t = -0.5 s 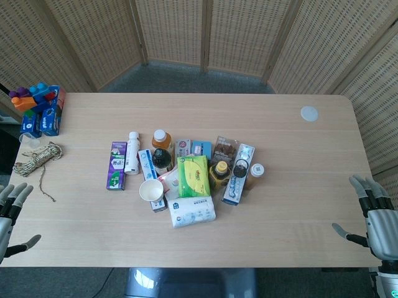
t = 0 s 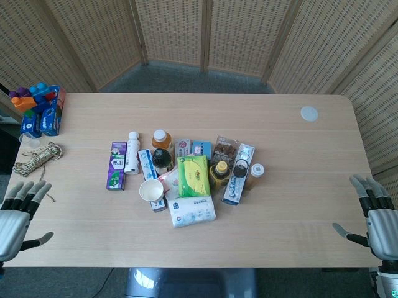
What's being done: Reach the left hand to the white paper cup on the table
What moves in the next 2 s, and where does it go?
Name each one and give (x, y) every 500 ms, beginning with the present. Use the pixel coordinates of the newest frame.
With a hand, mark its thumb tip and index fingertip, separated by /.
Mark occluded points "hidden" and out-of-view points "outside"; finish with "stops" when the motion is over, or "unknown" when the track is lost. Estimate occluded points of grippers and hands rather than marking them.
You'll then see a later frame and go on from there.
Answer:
left hand: (52, 233)/(50, 185) (103, 217)/(120, 177) (136, 214)/(155, 178) (149, 209)/(162, 182) (148, 205)/(156, 184)
right hand: (334, 224)/(351, 178) (335, 224)/(353, 178) (336, 223)/(356, 177) (338, 222)/(358, 176) (338, 222)/(359, 176)

